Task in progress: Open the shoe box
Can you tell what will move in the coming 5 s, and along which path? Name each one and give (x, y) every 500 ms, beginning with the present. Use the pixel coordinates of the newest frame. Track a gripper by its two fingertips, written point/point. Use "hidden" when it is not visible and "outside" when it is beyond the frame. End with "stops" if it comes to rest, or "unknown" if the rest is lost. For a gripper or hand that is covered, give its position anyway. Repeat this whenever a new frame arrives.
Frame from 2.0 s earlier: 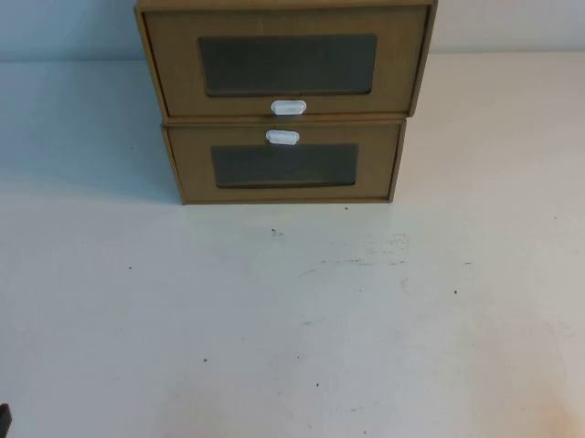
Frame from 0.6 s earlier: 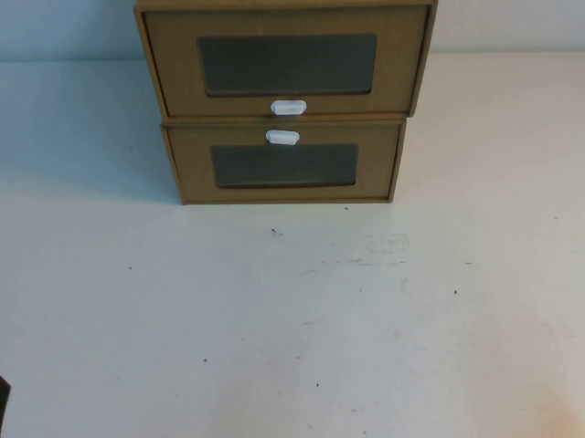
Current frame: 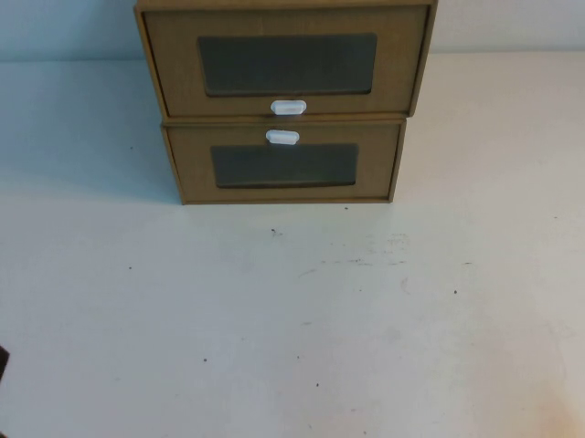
left gripper: (1, 346)/(8, 353) (65, 115)/(66, 138) outside outside outside outside outside outside outside outside outside
right gripper: outside outside outside outside outside outside outside outside outside (507, 249)/(508, 270) (407, 199)/(406, 220)

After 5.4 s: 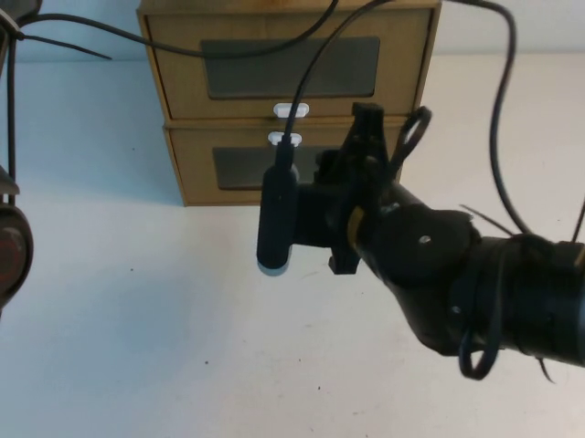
brown cardboard shoe box with sliding drawer: (289, 57) (290, 60) (292, 63) (292, 63) (292, 63) (292, 63) (292, 63) (292, 63) (293, 63) (307, 71) (315, 75)
brown cardboard shoe box with window: (286, 162) (287, 167) (289, 171) (289, 171) (289, 171) (289, 171) (289, 171) (289, 171) (290, 171) (301, 183) (307, 189)
right gripper: (321, 155)/(318, 177) (303, 132)/(299, 156) (299, 112)/(296, 142) (299, 114)/(296, 144) (287, 110)/(284, 138) (297, 105)/(294, 133) (294, 101)/(291, 128) (292, 104)/(290, 125) (291, 110)/(290, 123) (310, 127)/(308, 139) (320, 136)/(318, 148)

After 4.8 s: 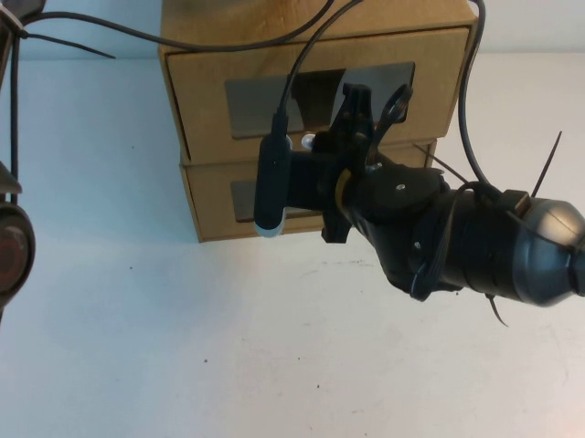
brown cardboard shoe box with sliding drawer: (315, 75) (315, 75) (316, 75) (317, 75) (318, 75) (319, 77) (319, 83) (323, 96) (331, 118) (339, 141) (346, 163)
left gripper: outside outside outside (315, 15)/(310, 31) (309, 3)/(305, 16) (311, 5)/(306, 22) stops
right gripper: (320, 136)/(318, 148) (320, 136)/(318, 148) (321, 135)/(319, 148) (322, 135)/(320, 148) (323, 136)/(321, 149) (323, 140)/(321, 152) (323, 151)/(321, 164) (328, 176)/(326, 189) (338, 217)/(335, 231) (343, 260)/(340, 274) (348, 305)/(345, 321)

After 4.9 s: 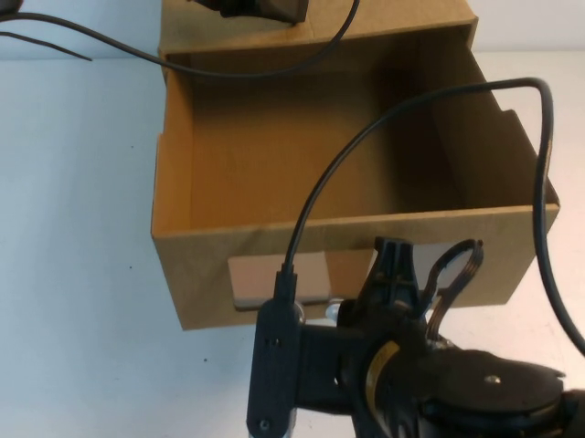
brown cardboard shoe box with sliding drawer: (345, 162) (349, 166) (346, 176) stops
left gripper: (307, 4)/(303, 22) (307, 4)/(303, 22) (307, 4)/(303, 20) outside outside (15, 137)/(19, 162) (9, 265)/(20, 279) (4, 350)/(18, 355) stops
right gripper: (346, 305)/(343, 319) (357, 306)/(353, 327) (396, 303)/(386, 362) (437, 315)/(423, 379) outside outside outside outside outside outside outside

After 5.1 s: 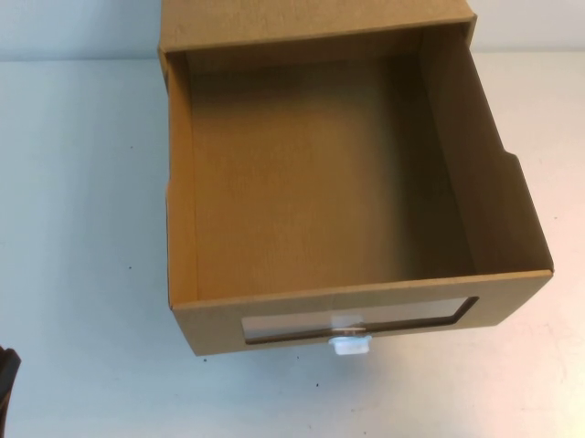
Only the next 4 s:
left gripper: (2, 349)/(16, 352) (2, 349)/(16, 352) (2, 349)/(16, 352) (2, 349)/(16, 352) (2, 349)/(16, 352) (2, 349)/(16, 352) (1, 368)/(11, 374) (1, 388)/(6, 396) (0, 404)/(3, 413)

